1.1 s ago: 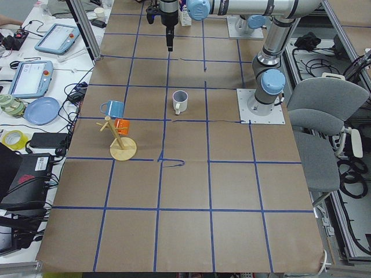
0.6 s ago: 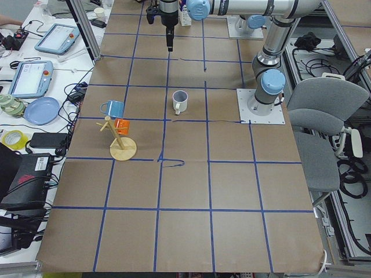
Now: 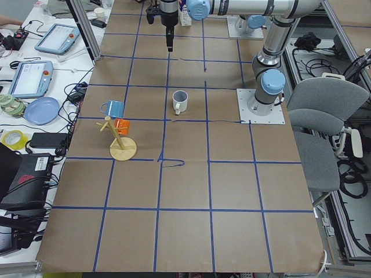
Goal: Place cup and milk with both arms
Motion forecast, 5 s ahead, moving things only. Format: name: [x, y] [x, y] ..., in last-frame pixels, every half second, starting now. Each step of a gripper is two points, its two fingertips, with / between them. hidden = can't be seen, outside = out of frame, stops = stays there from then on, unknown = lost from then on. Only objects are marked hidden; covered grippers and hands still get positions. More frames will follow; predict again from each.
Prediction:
left gripper: [170, 52]/[170, 47] [170, 52]/[170, 47] [170, 52]/[170, 47] [171, 52]/[171, 48] [171, 52]/[171, 48] [171, 56]/[171, 52] [172, 69]/[172, 64] [179, 90]/[180, 86] [185, 103]/[187, 100] [184, 109]/[186, 106] [180, 105]/[182, 103]

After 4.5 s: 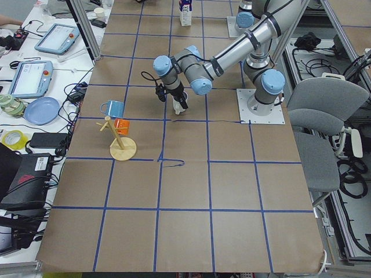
white mug: [180, 101] [178, 100] [175, 99] [170, 88] [161, 69] [162, 56] [167, 53] stops
left gripper: [184, 109]/[187, 106] [181, 106]/[183, 103] [177, 102]/[179, 100] [171, 90]/[173, 89] [163, 70]/[165, 68] [165, 57]/[166, 55] [170, 55]/[171, 53] [169, 58]/[171, 55] [168, 61]/[170, 58] [166, 59]/[167, 56] [163, 57]/[165, 53]
right gripper: outside outside outside [176, 10]/[187, 10] [171, 13]/[182, 13] [166, 17]/[176, 17] [163, 22]/[173, 22] [162, 26]/[172, 26] [161, 31]/[171, 31] outside outside

